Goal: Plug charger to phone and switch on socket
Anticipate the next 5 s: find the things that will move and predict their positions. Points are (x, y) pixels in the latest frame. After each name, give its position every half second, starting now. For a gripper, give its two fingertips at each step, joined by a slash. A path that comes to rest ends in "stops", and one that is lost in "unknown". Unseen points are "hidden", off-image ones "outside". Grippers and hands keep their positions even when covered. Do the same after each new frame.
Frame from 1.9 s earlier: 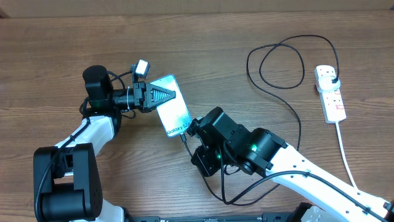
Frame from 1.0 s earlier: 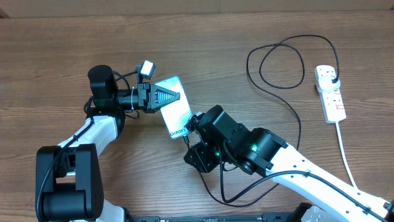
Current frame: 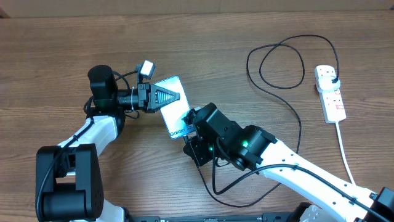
Galaxy smartphone: (174, 107) (174, 106) (172, 105) (172, 103) (181, 102) (213, 88) (214, 75) (185, 109) (179, 118) (183, 122) (182, 123)
robot's left gripper: (179, 97)/(179, 97) (179, 96)/(179, 96) (178, 95)/(178, 94) (178, 93)/(178, 93) (181, 92)/(181, 92) (220, 73)/(220, 73) (219, 64)/(220, 63) (185, 100)/(185, 100) (185, 112)/(185, 112) (188, 115)/(190, 115) (185, 116)/(190, 115)
robot's right gripper: (187, 149)/(192, 147) (186, 143)/(187, 143) (186, 140)/(186, 140) (182, 135)/(186, 133) (185, 139)/(204, 127) (237, 123)/(275, 109) (242, 123)/(281, 111) (228, 120)/(266, 108) (216, 111)/(253, 105) stops

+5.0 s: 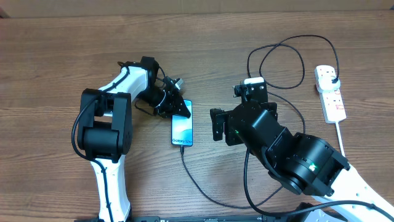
robot's left gripper: (185, 116)/(190, 115) (180, 114)/(187, 113) (175, 113)/(183, 111) (173, 114)/(185, 114) (168, 109)/(190, 109) (148, 71)/(176, 75) (120, 101)/(157, 113) (102, 119)/(141, 124) (103, 123)/(141, 127) (104, 130)/(142, 134) (104, 131)/(142, 135)
robot's right gripper: (215, 113)/(252, 106) (215, 112)/(252, 106) (215, 113)/(252, 106) (215, 113)/(252, 106) (215, 113)/(252, 107) (215, 113)/(252, 107) (217, 111)/(254, 106) (323, 86)/(360, 104) (381, 118)/outside outside (371, 128)/outside

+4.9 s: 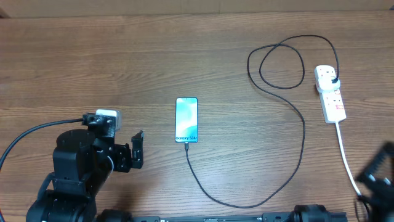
robot's left gripper: (104, 131)/(142, 134) (104, 131)/(142, 135) (104, 131)/(142, 135) (104, 131)/(142, 135) (104, 131)/(142, 135) (104, 131)/(142, 135) (104, 131)/(142, 135) (105, 133)/(142, 137) (110, 143)/(146, 149) (118, 130)/(152, 137) (122, 128)/(154, 135)
robot's right gripper: (388, 140)/outside (328, 116)/(354, 117) (302, 116)/(328, 120) (295, 120)/(320, 126) (295, 120)/(321, 126) (289, 122)/(321, 124) stops

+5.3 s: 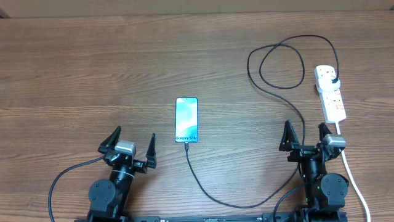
robot's right gripper: (289, 122)/(321, 124) (289, 122)/(321, 124) (289, 122)/(321, 124) (289, 122)/(321, 124) (289, 122)/(321, 124) (289, 122)/(321, 124) (290, 122)/(323, 124) (302, 121)/(330, 130) (315, 107)/(344, 122) (303, 96)/(330, 115) (295, 96)/(320, 116)

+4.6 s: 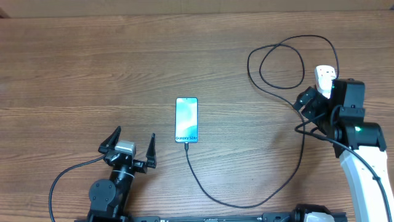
robot's right gripper: (300, 98)/(327, 116) (301, 98)/(324, 121) (323, 108)/(329, 116) (357, 104)/(357, 104) (346, 99)/(346, 99) (341, 94)/(341, 94) (338, 93)/(338, 93) (339, 92)/(339, 92) (336, 93)/(336, 93) (359, 85)/(359, 85) (347, 121)/(383, 146)

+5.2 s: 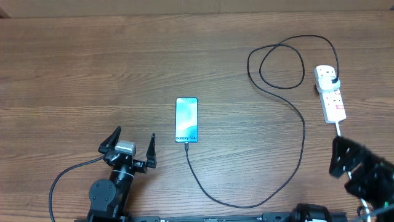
robot's right gripper: (339, 139)/(379, 159) (348, 172)/outside (333, 158)/(376, 174) (326, 140)/(366, 150) (322, 150)/(362, 161) (303, 125)/(338, 131) (293, 117)/(324, 119) (292, 119)/(322, 119) (285, 122)/(314, 124) (282, 124)/(314, 123) (282, 124)/(314, 122)

